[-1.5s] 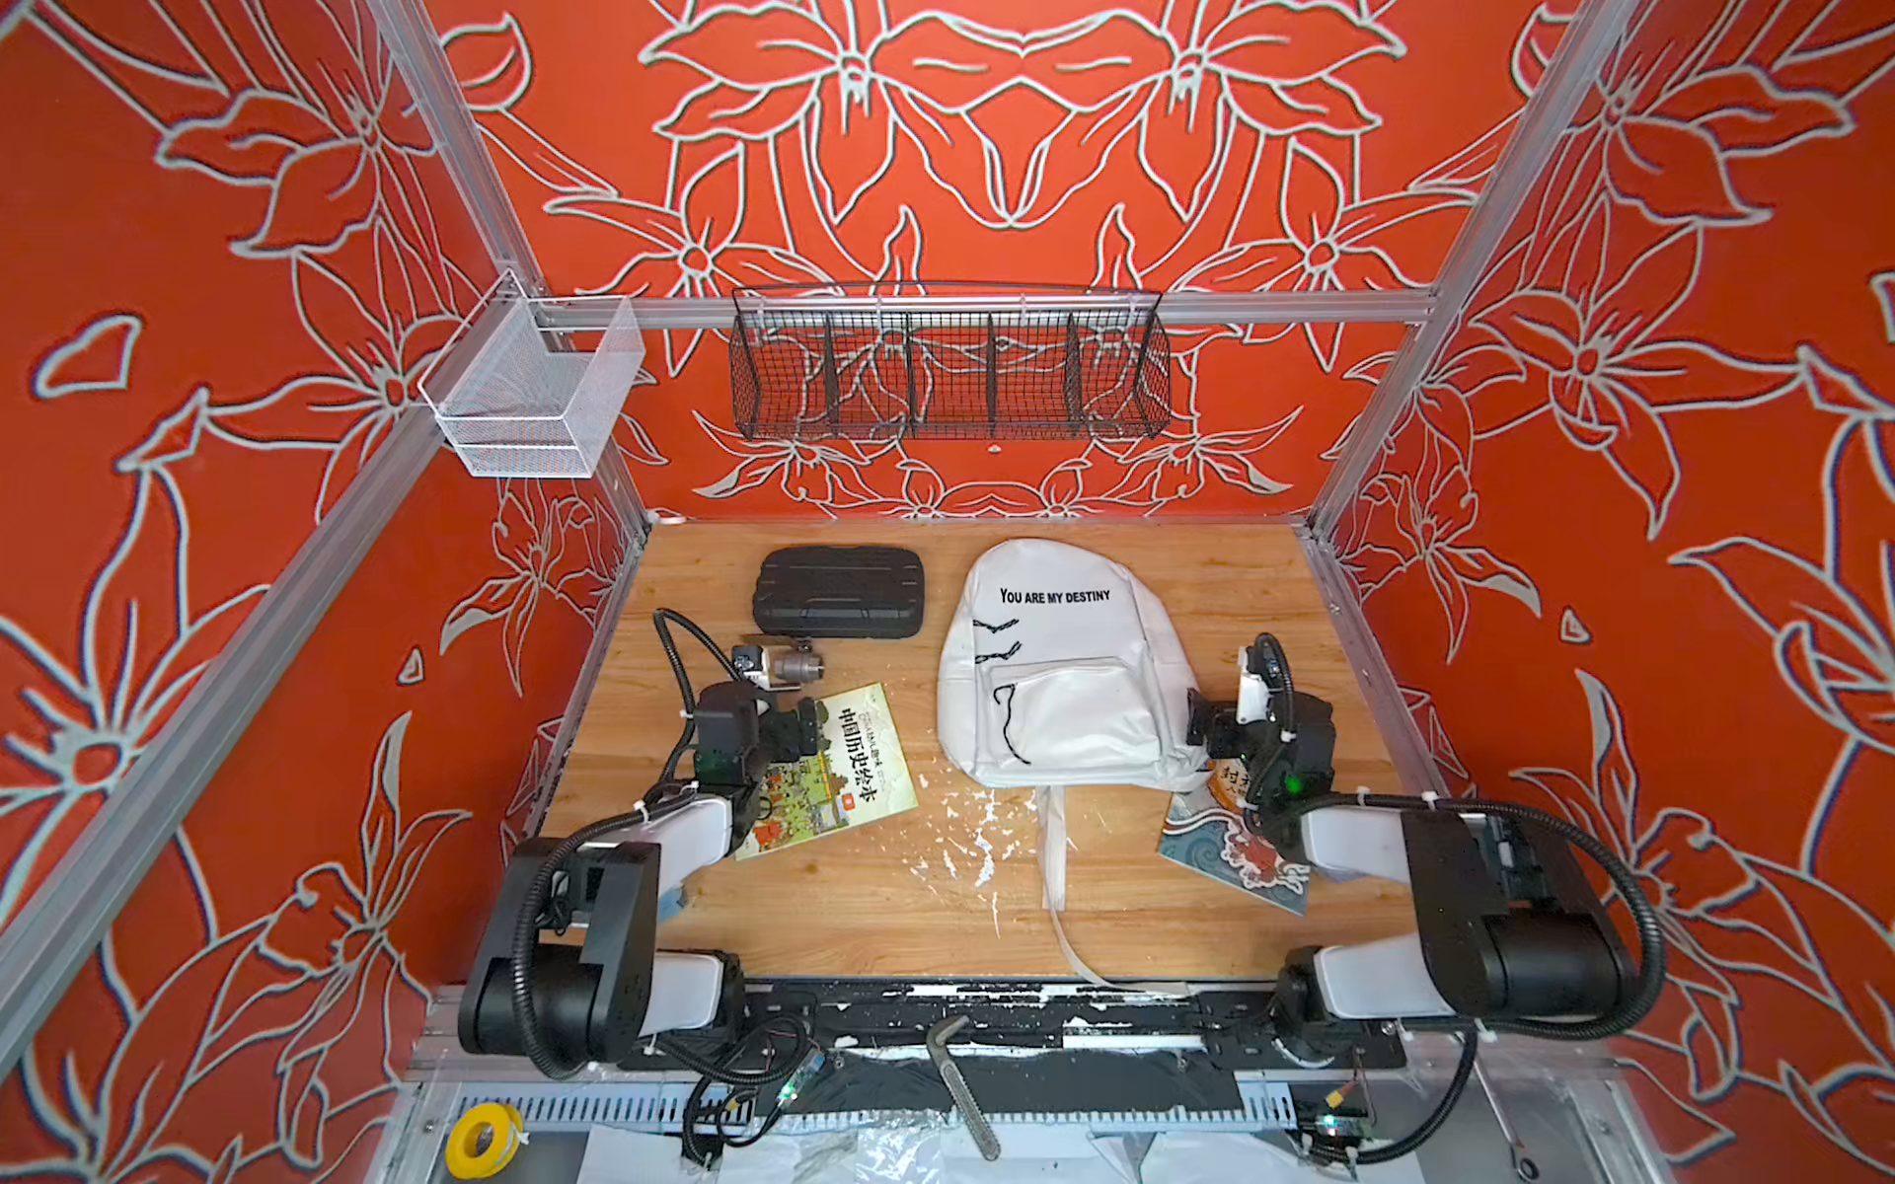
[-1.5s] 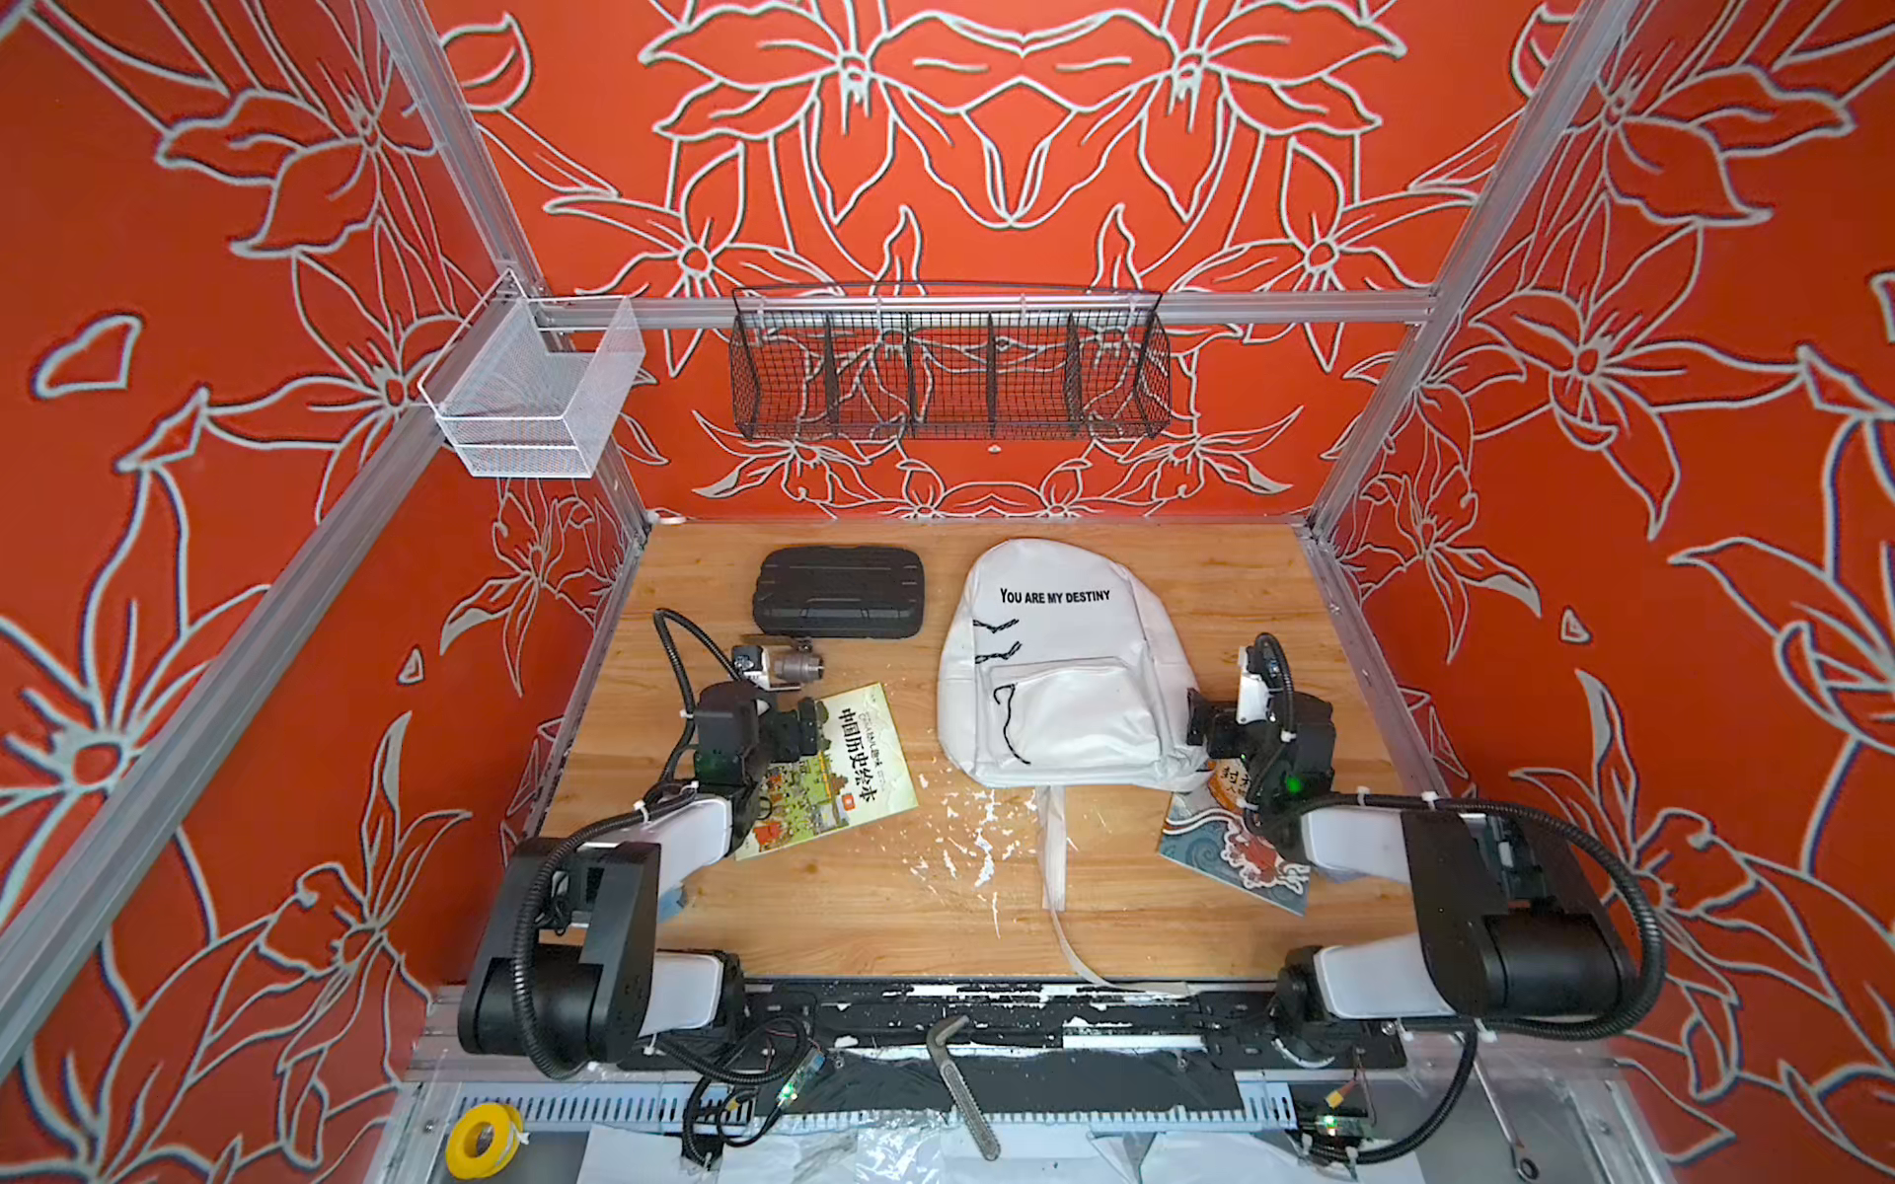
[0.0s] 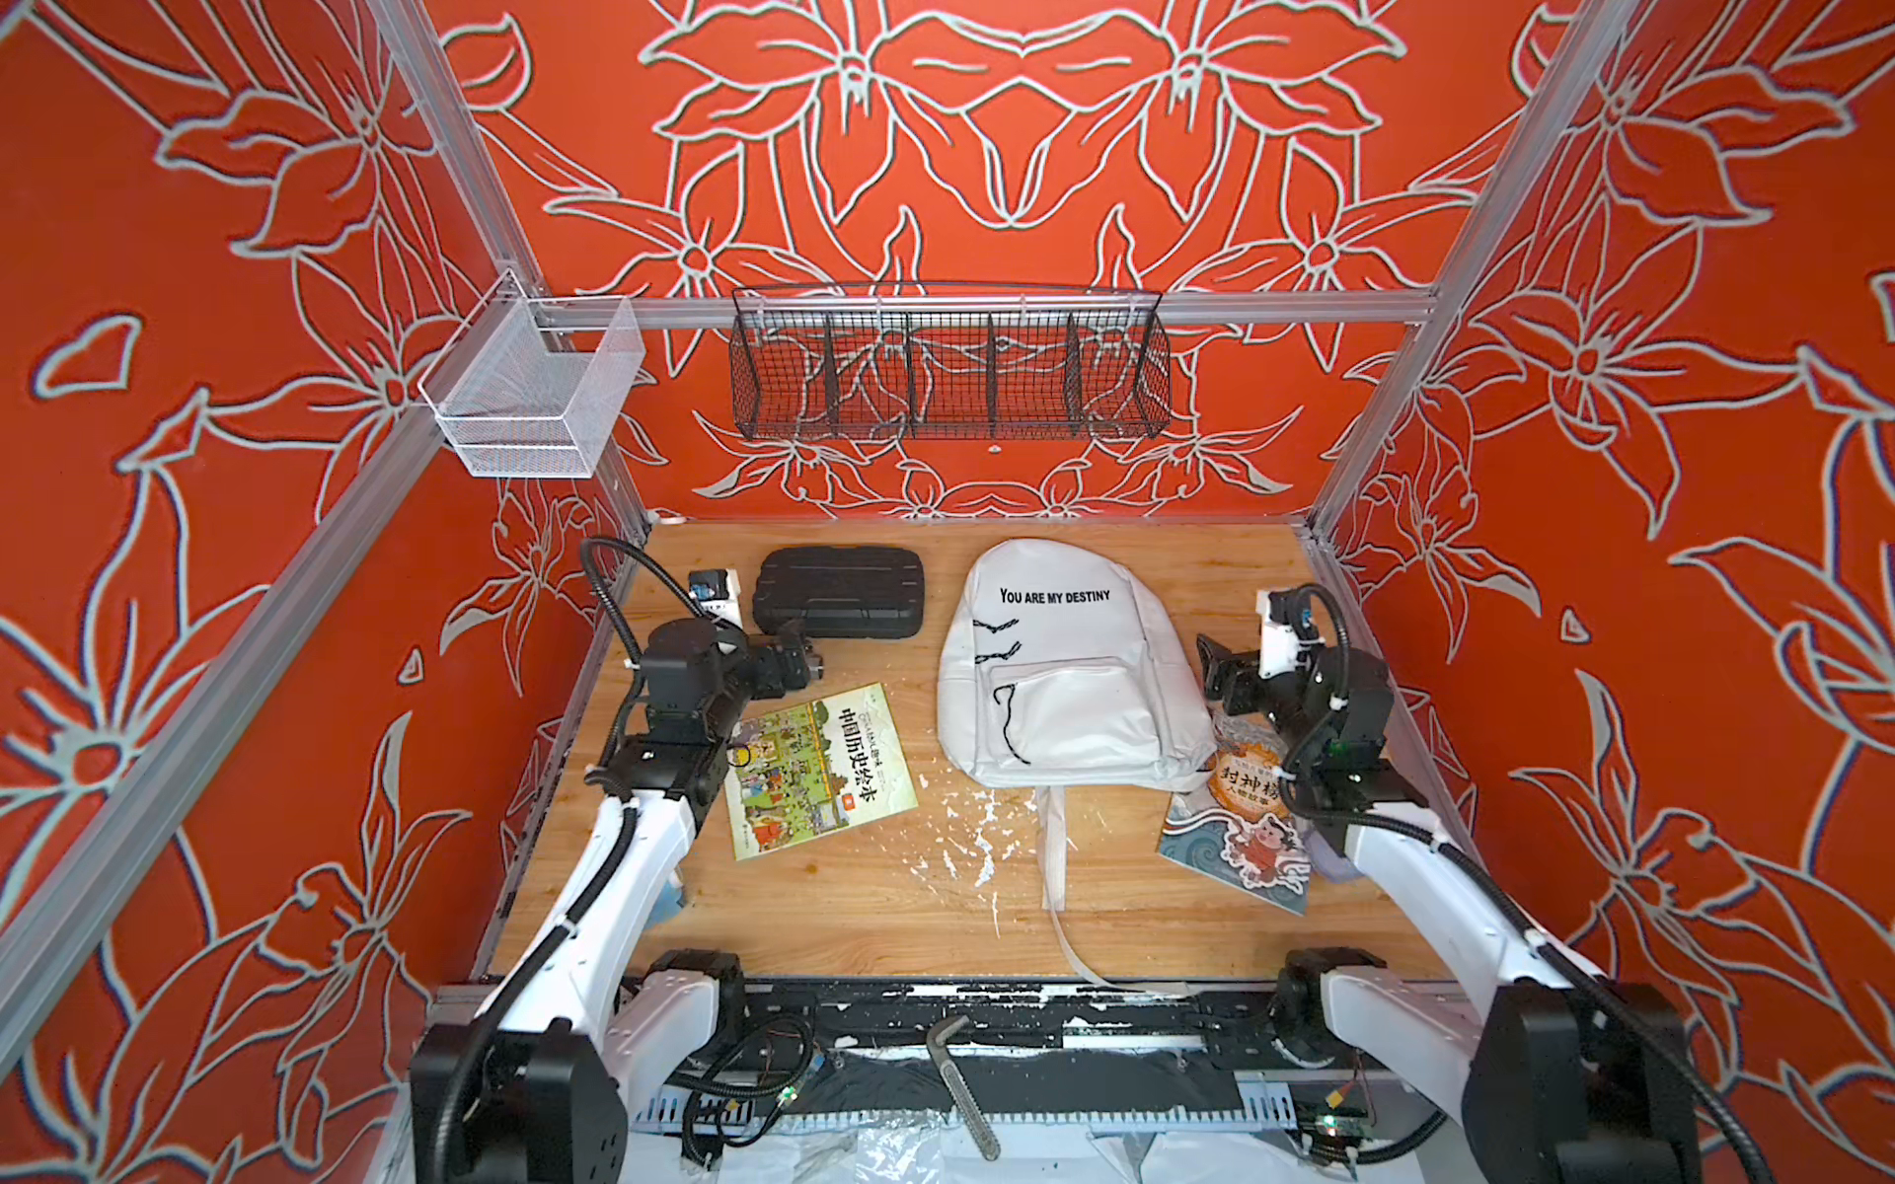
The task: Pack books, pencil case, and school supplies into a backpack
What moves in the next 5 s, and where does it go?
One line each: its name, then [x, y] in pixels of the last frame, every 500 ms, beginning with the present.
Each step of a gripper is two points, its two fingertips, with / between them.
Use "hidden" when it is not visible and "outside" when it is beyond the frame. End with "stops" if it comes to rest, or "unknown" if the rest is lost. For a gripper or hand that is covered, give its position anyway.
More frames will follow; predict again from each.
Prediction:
white backpack: [1066, 669] [1066, 669] [1066, 669] [1066, 669] [1066, 669] [1075, 686] [1075, 702] [1077, 697] [1078, 688] [1056, 701] [1044, 702]
left gripper: [811, 633]/[820, 669] [868, 656]/[870, 690] [924, 678]/[921, 710] [924, 678]/[921, 710] [921, 684]/[918, 716] [942, 671]/[939, 703] [968, 664]/[961, 696] [974, 680]/[960, 705] [972, 669]/[969, 681] [959, 674]/[955, 686] [956, 667]/[950, 678]
right gripper: [1199, 636]/[1205, 690] [1095, 632]/[1107, 669] [992, 628]/[1010, 648] [980, 630]/[998, 651] [989, 654]/[998, 660] [1006, 640]/[1015, 647] [1003, 644]/[1012, 650] [998, 631]/[1007, 638] [992, 587]/[1001, 596] [998, 539]/[1007, 548] [1015, 524]/[1024, 533]

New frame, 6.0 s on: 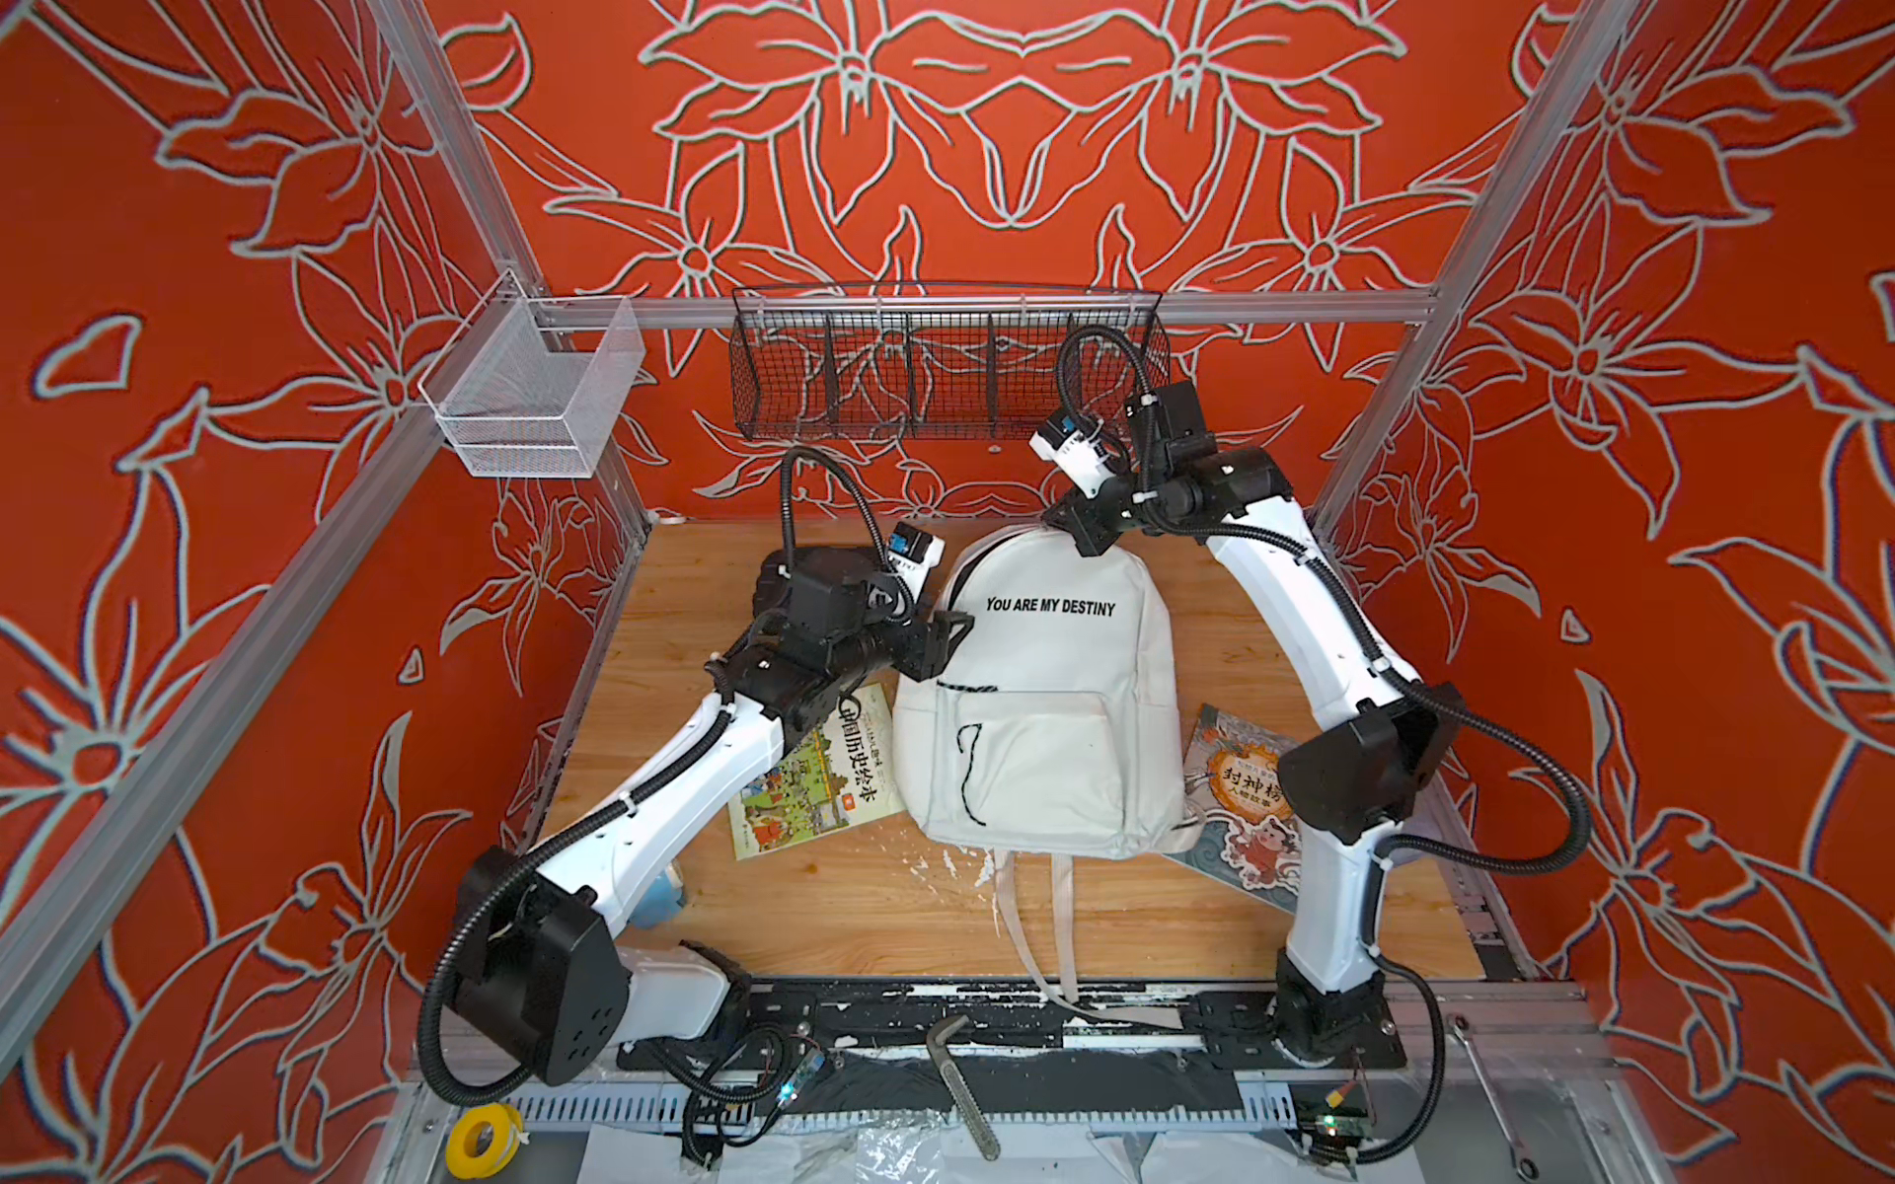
white backpack: [1039, 696] [1033, 699] [1036, 693] [1036, 690] [1016, 666] [1001, 654] [1045, 628] [1045, 652] [1055, 671] [1039, 632] [1027, 605]
left gripper: [974, 622]/[968, 630] [1016, 548]/[1010, 556] [1016, 556]/[1010, 565] [1010, 545]/[1004, 554] [971, 530]/[965, 539] [947, 524]/[942, 533] [959, 521]/[953, 530] [1033, 526]/[1027, 535] [1029, 546]/[1023, 555] [1024, 518]/[1019, 526] [1022, 505]/[1016, 514]
right gripper: [1042, 515]/[1051, 524] [1030, 518]/[1039, 527] [1036, 509]/[1045, 518] [1042, 503]/[1051, 512] [1122, 533]/[1128, 542] [1137, 556]/[1143, 565] [1116, 488]/[1122, 497] [1082, 493]/[1088, 502] [1063, 499]/[1069, 508] [1065, 513]/[1071, 522] [1078, 505]/[1084, 514]

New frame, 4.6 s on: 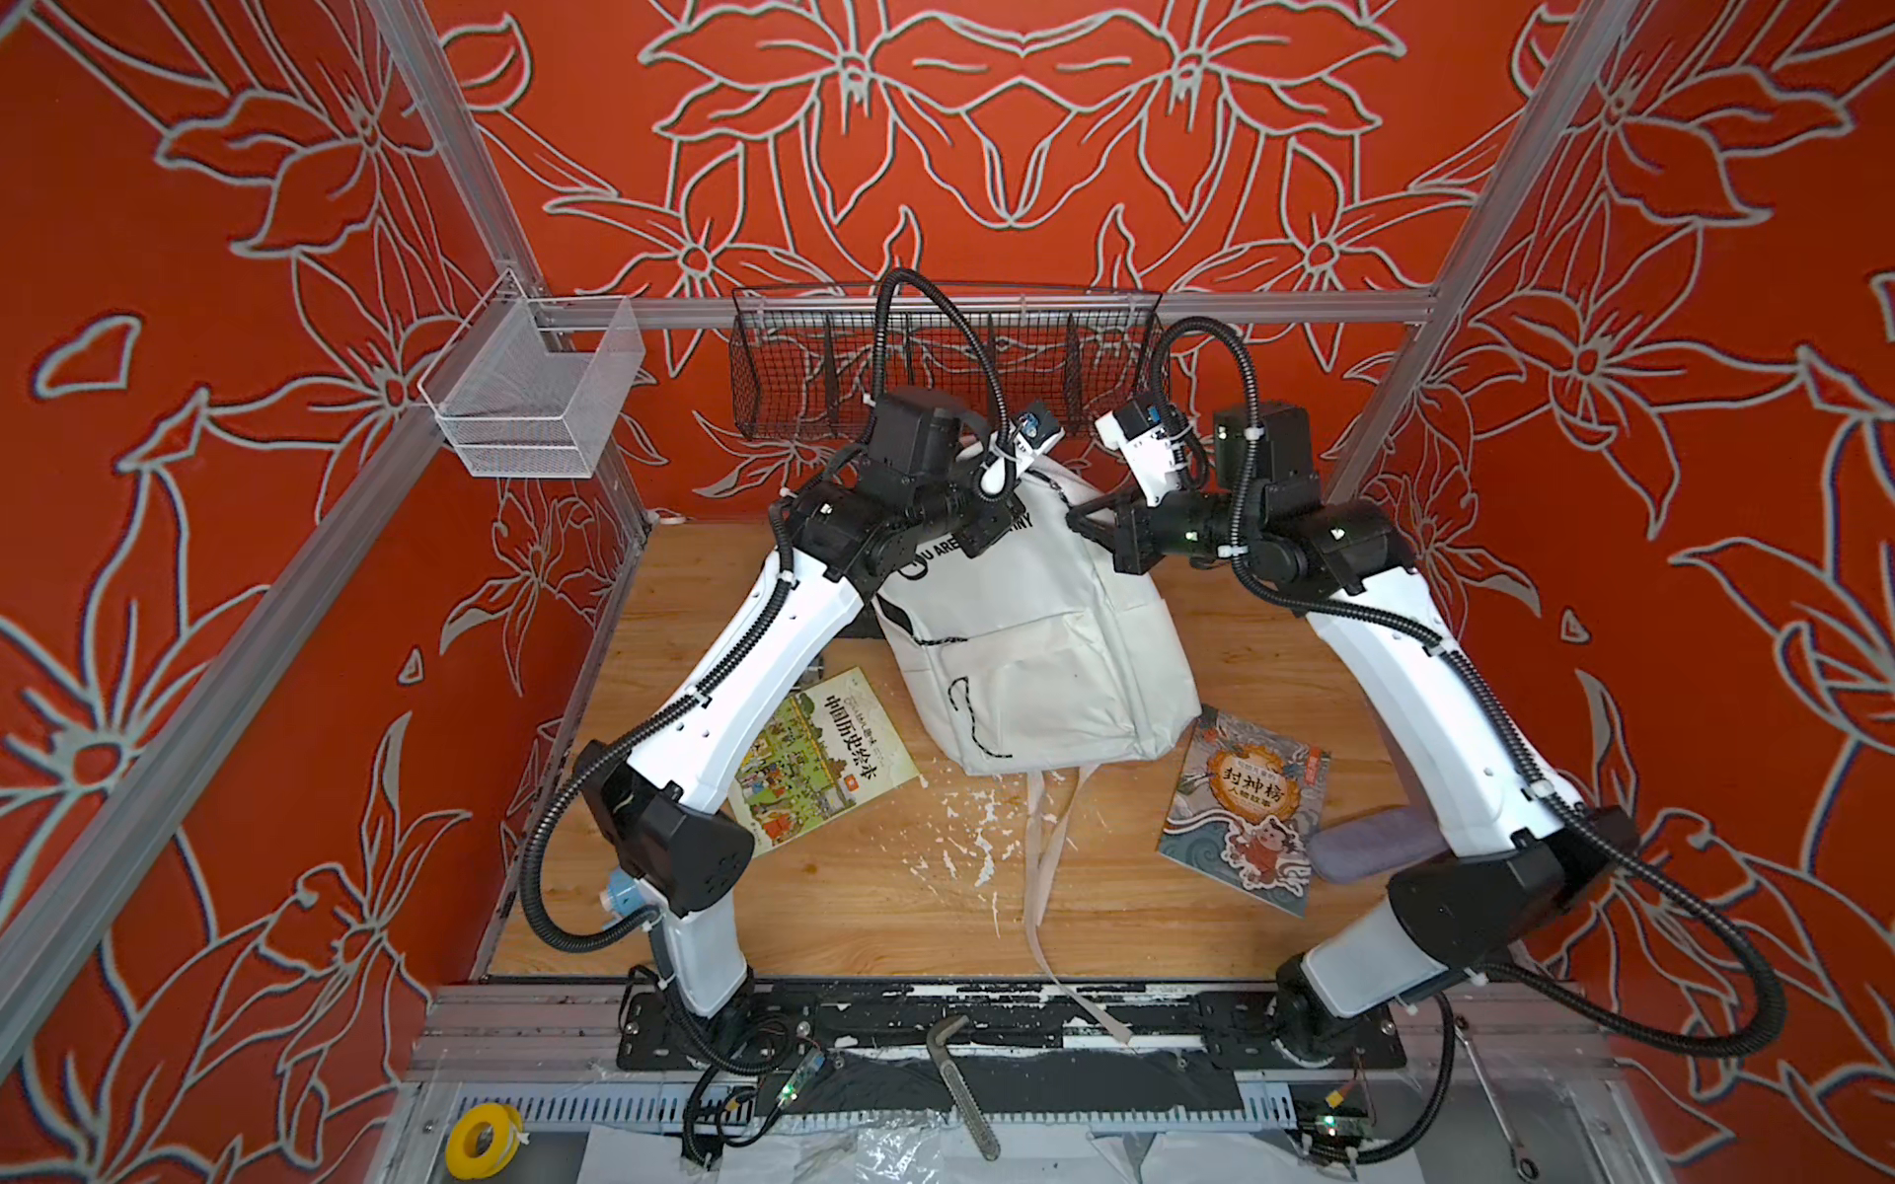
white backpack: [1036, 625] [1025, 602] [1033, 593] [1089, 595] [1072, 684] [1051, 690] [1054, 675] [1061, 674] stops
left gripper: [1024, 512]/[1019, 521] [1022, 504]/[1016, 513] [1016, 484]/[1010, 493] [1016, 500]/[1011, 510] [989, 580]/[986, 592] [944, 595]/[942, 607] [944, 604]/[942, 616] [952, 606]/[949, 619] [936, 595]/[927, 615] [856, 615]/[835, 655] [814, 693]/[771, 762]
right gripper: [1066, 515]/[1072, 524] [1080, 504]/[1086, 513] [1092, 481]/[1098, 490] [1095, 479]/[1101, 488] [1078, 580]/[1084, 589] [1095, 577]/[1102, 586] [1075, 551]/[1081, 559] [1081, 540]/[1090, 553] [1089, 567]/[1101, 589] [1004, 671]/[1023, 695] [918, 722]/[938, 746]

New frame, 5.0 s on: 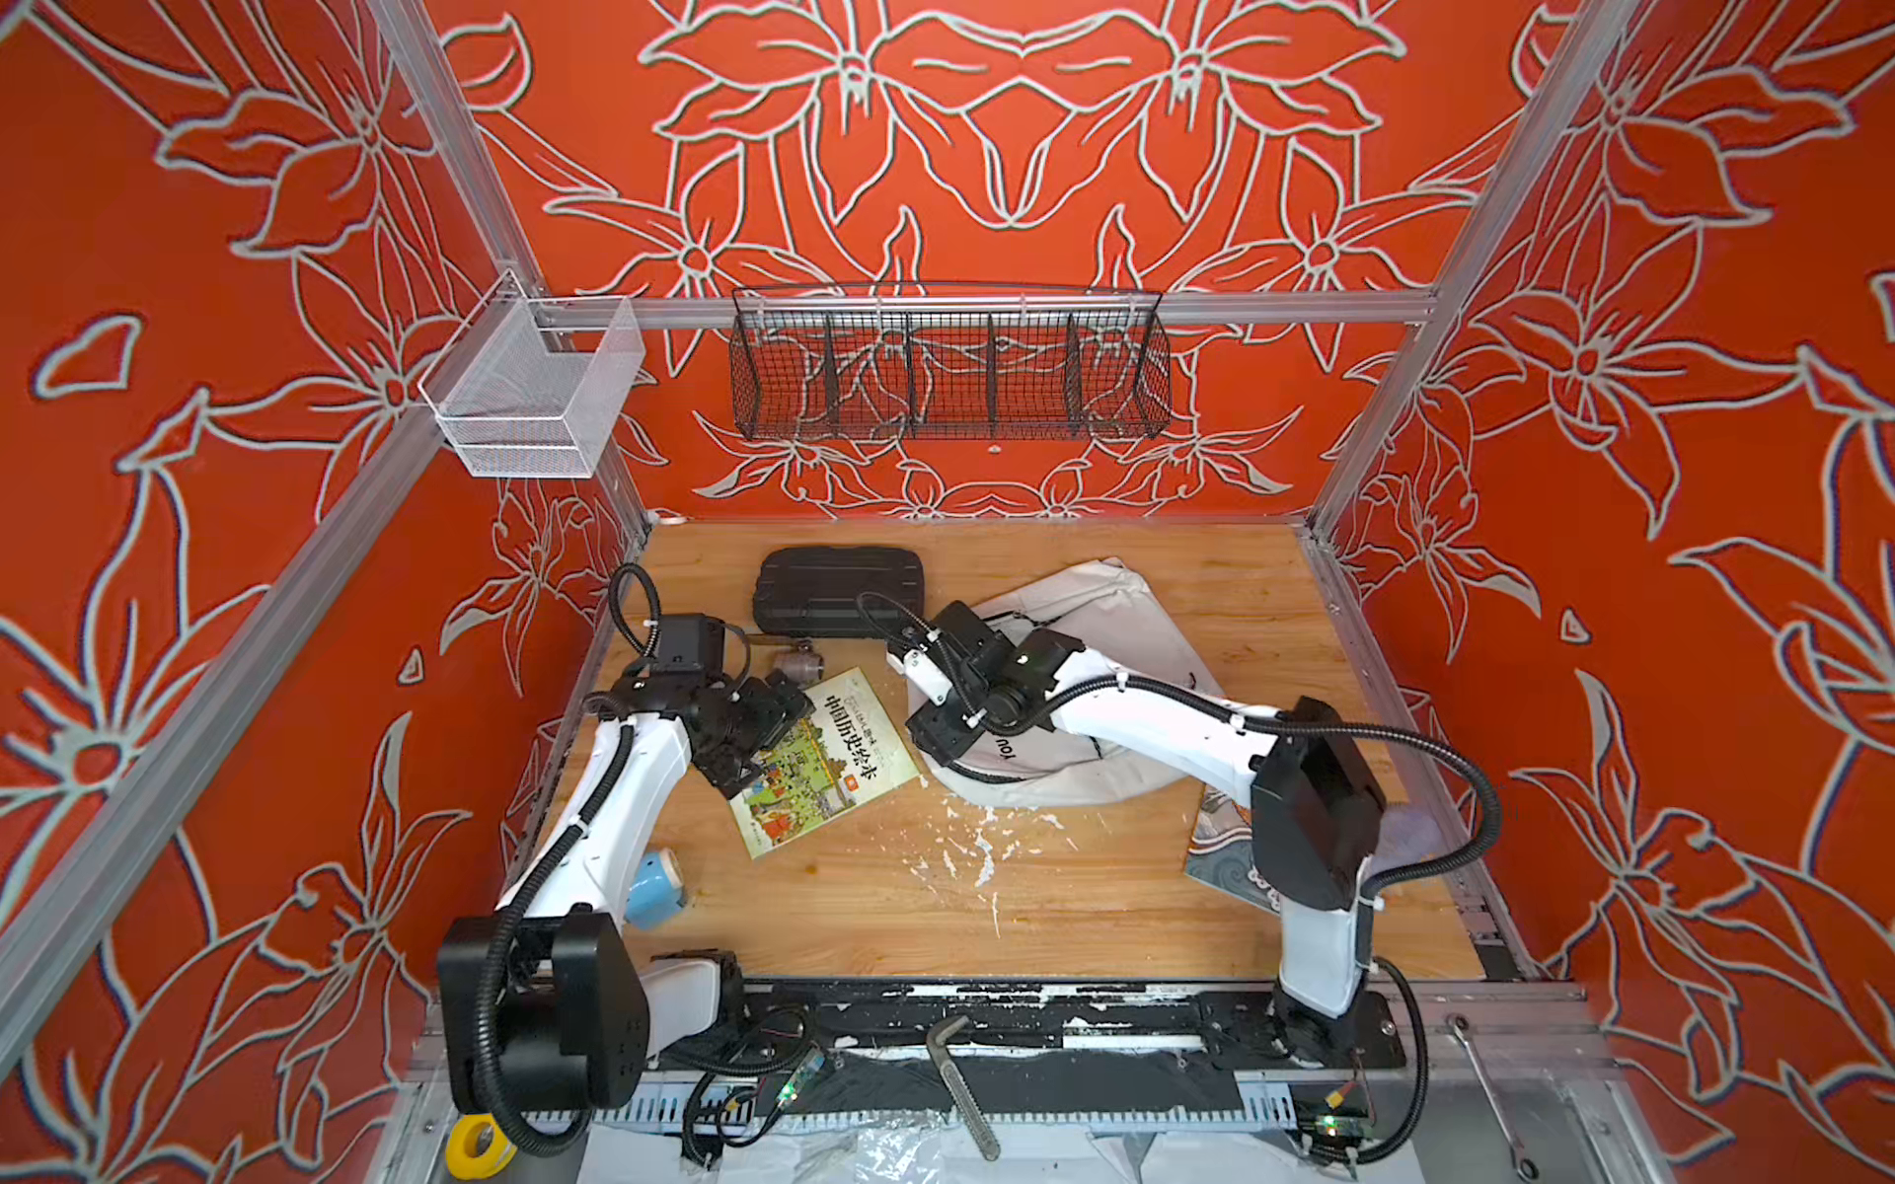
white backpack: [1069, 687] [1069, 687] [1090, 674] [1101, 668] [1104, 666] [1104, 666] [1104, 666] [1104, 666] [1124, 657] stops
green and yellow book: [814, 761] [814, 761] [814, 761] [833, 752] [864, 737] [881, 726] [894, 719] stops
left gripper: [811, 699]/[767, 770] [796, 731]/[743, 808] [788, 733]/[737, 800] [792, 734]/[757, 781] [805, 734]/[794, 755] [817, 724]/[807, 742] [829, 713]/[817, 732] [831, 718]/[815, 741] [827, 725]/[812, 746] [834, 719]/[818, 741] [843, 710]/[827, 732]
right gripper: [912, 725]/[933, 749] [921, 725]/[939, 746] [942, 717]/[956, 731] [954, 711]/[966, 723] [959, 707]/[971, 719] [958, 707]/[970, 719] [956, 707]/[968, 719] [956, 707]/[968, 719] [985, 697]/[997, 710] [990, 695]/[1004, 716] [971, 701]/[988, 730]

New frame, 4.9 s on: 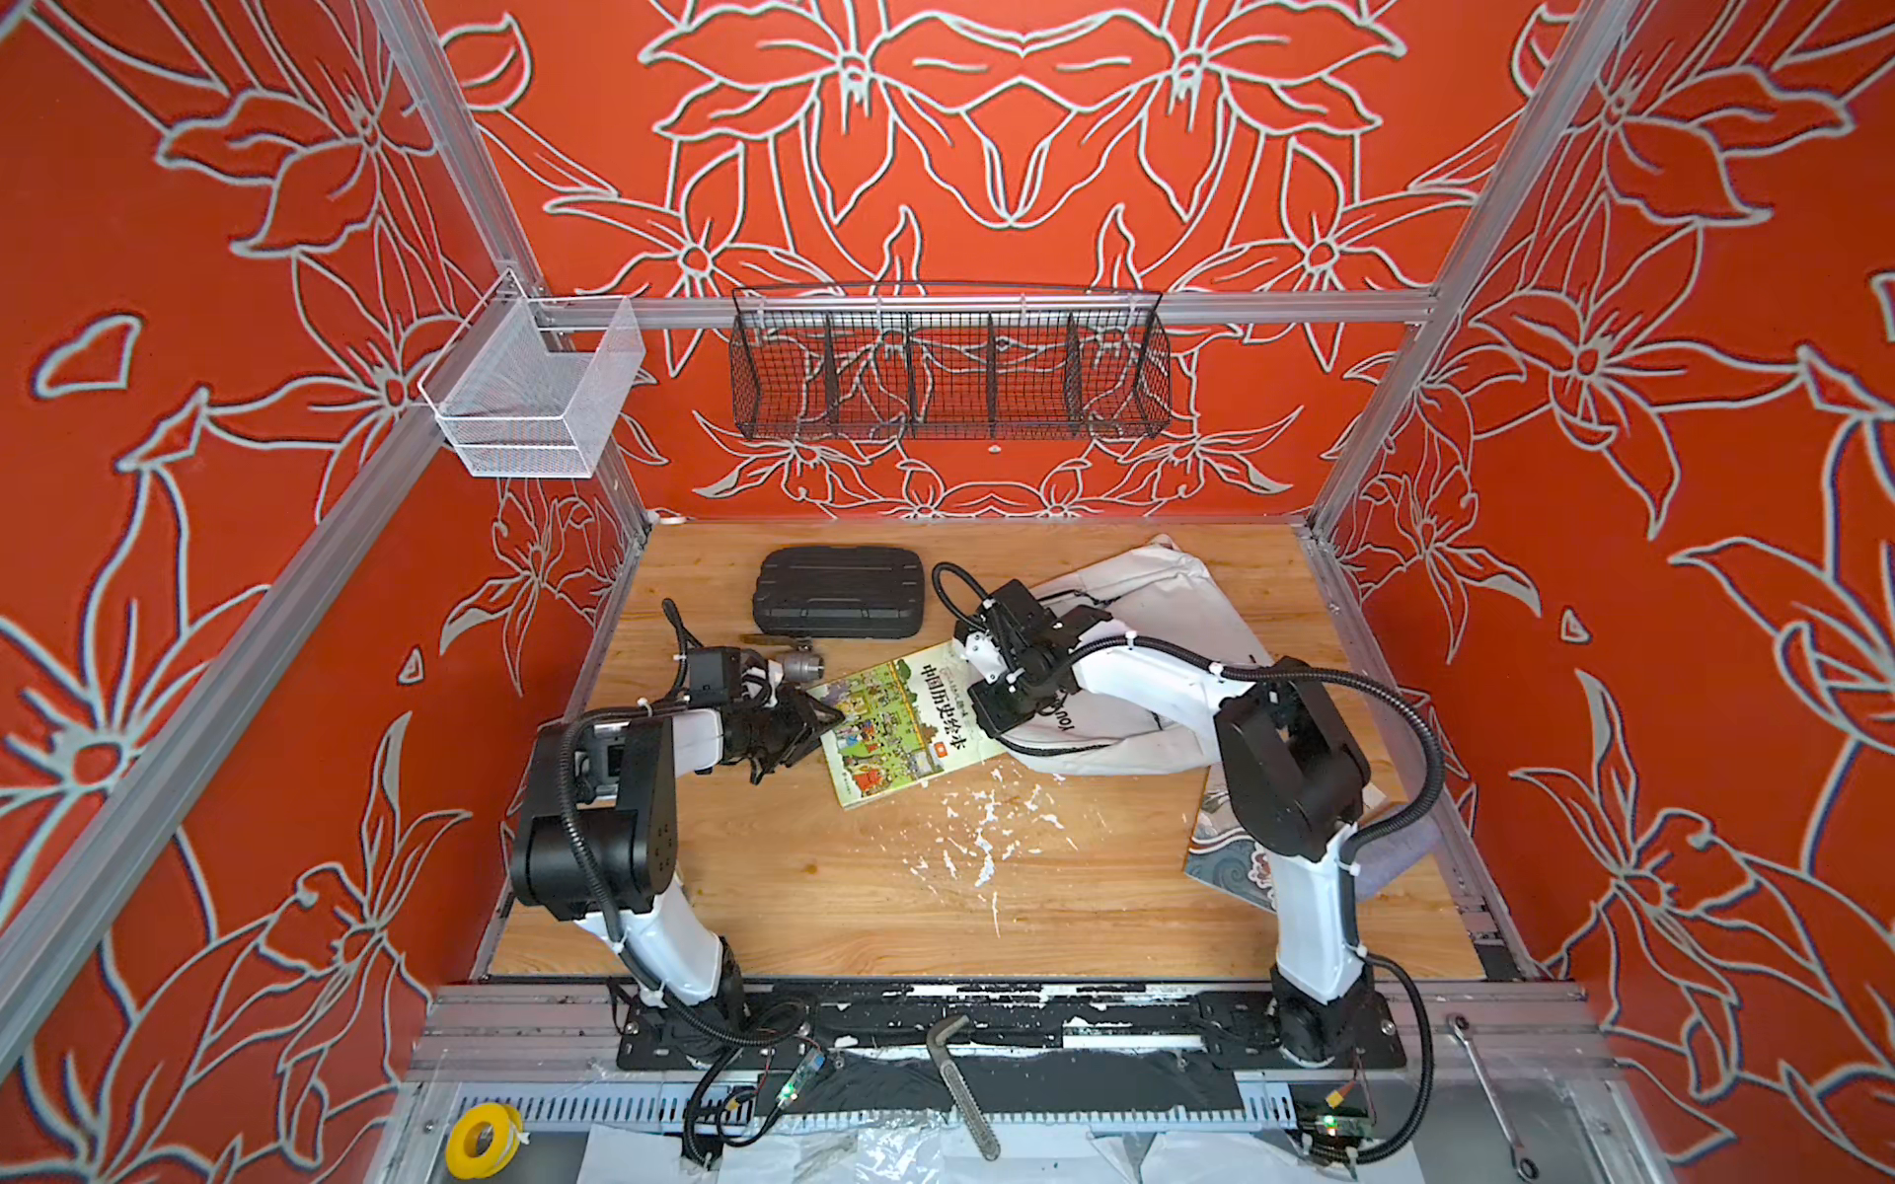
green and yellow book: [903, 722] [905, 722] [894, 722] [888, 725] [888, 723] [885, 722] [883, 720] [885, 688] [897, 676] [918, 693] [921, 684]
left gripper: [844, 710]/[826, 734] [840, 710]/[829, 724] [835, 698]/[829, 707] [833, 695]/[830, 704] [846, 693]/[841, 704] [850, 693]/[844, 704] [850, 693]/[844, 704] [840, 676]/[834, 688] [836, 655]/[830, 667] [868, 666]/[862, 678] [879, 678]/[873, 687]
right gripper: [971, 702]/[989, 731] [969, 697]/[987, 727] [976, 676]/[995, 702] [926, 654]/[957, 672] [908, 649]/[928, 677] [906, 650]/[921, 675] [915, 653]/[929, 669] [933, 637]/[942, 647] [950, 625]/[959, 634] [971, 628]/[980, 636] [977, 625]/[986, 633]

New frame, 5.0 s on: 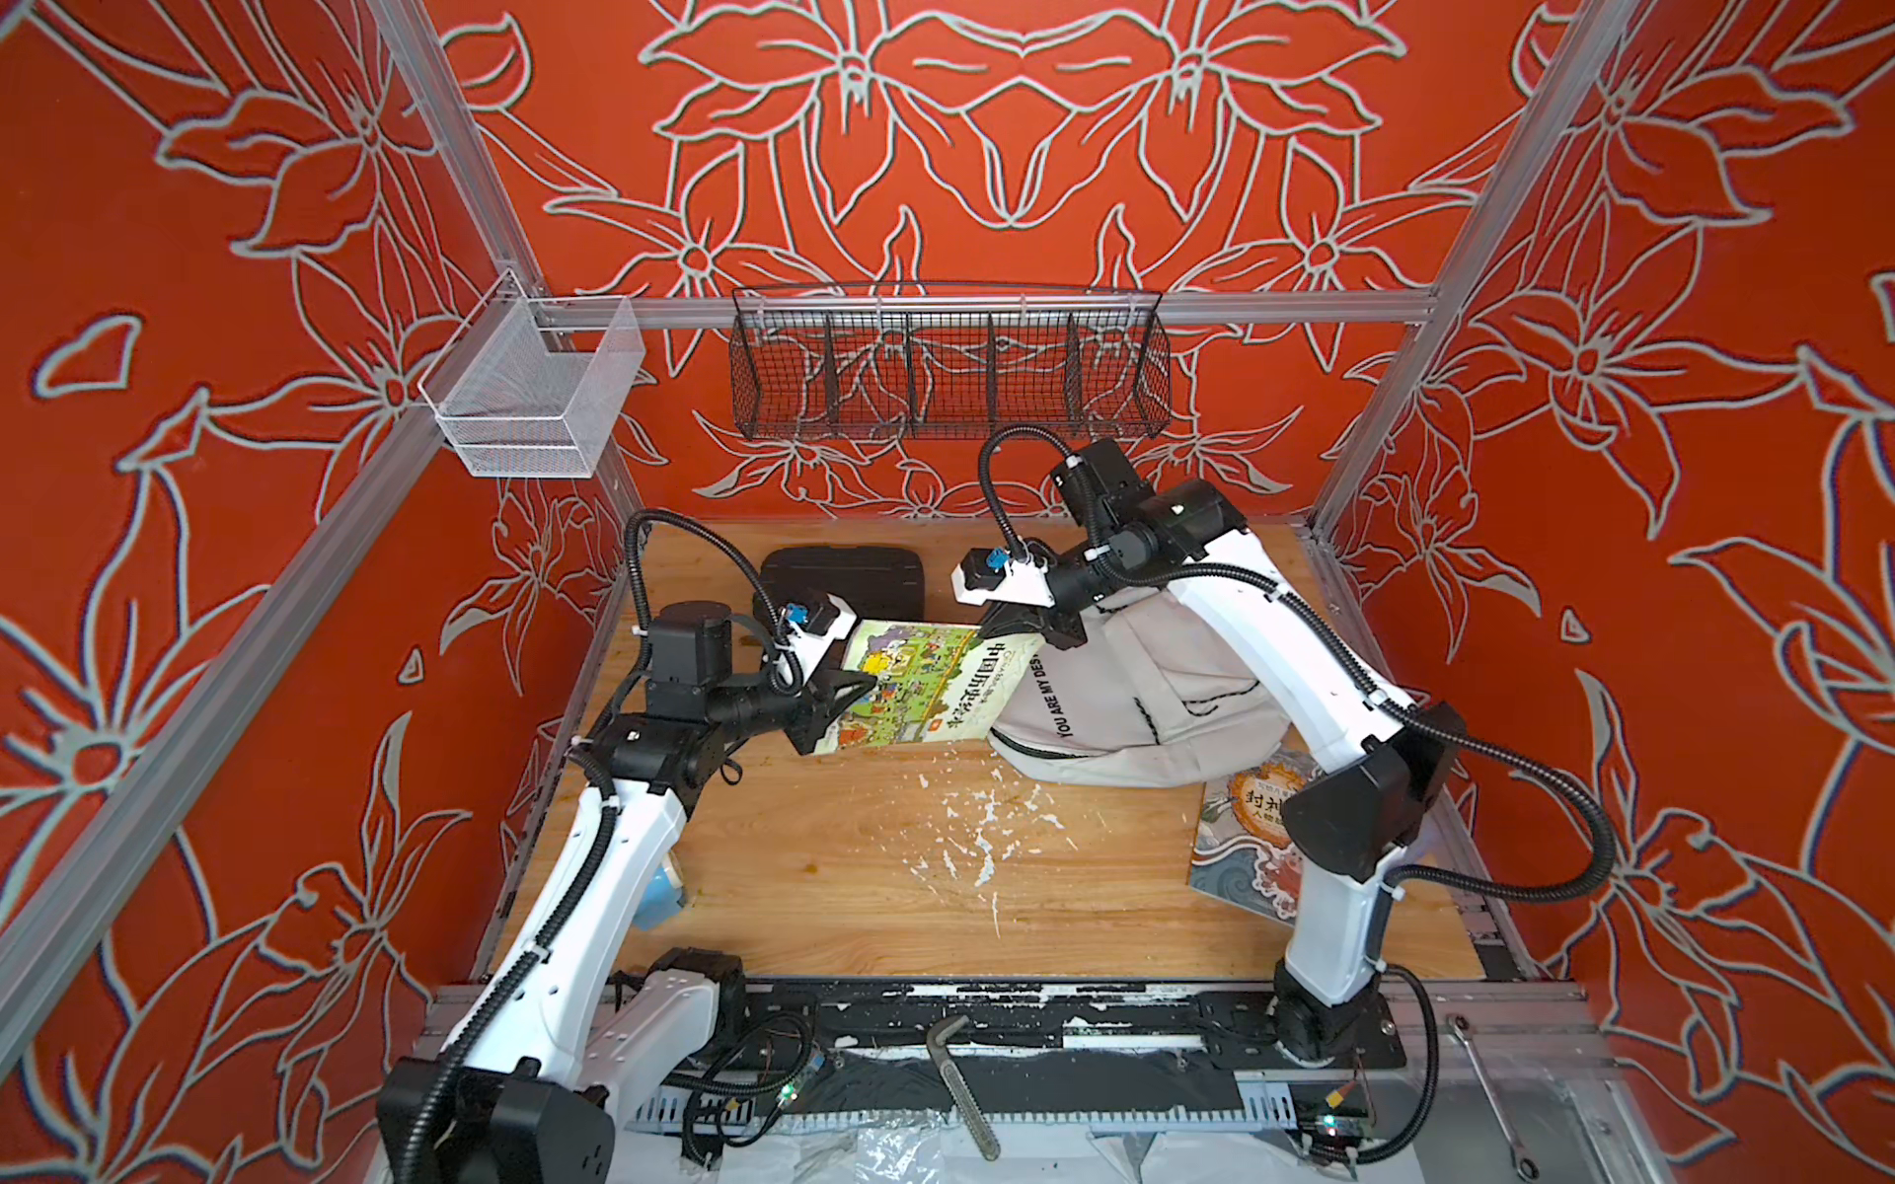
white backpack: [1125, 672] [1125, 672] [1125, 672] [1128, 672] [1130, 671] [1128, 670] [1125, 669] [1115, 673] [1104, 678] [1079, 667] [1073, 673]
green and yellow book: [921, 684] [921, 669] [889, 643] [847, 624] [835, 628] [848, 629] [862, 630] [918, 654] [974, 678] [1024, 661] [1013, 675]
left gripper: [879, 678]/[873, 687] [876, 666]/[871, 675] [850, 637]/[844, 648] [817, 626]/[813, 635] [803, 628]/[800, 637] [813, 629]/[810, 638] [823, 630]/[820, 639] [875, 645]/[872, 654] [927, 660]/[924, 669] [988, 624]/[982, 636] [953, 639]/[947, 665]
right gripper: [977, 625]/[986, 633] [977, 616]/[986, 625] [1008, 639]/[1022, 657] [1010, 698]/[1029, 722] [990, 718]/[1009, 737] [1007, 694]/[1021, 707] [1024, 669]/[1033, 678] [1023, 651]/[1032, 660] [1022, 633]/[1030, 642] [991, 603]/[1000, 612] [969, 606]/[978, 615]

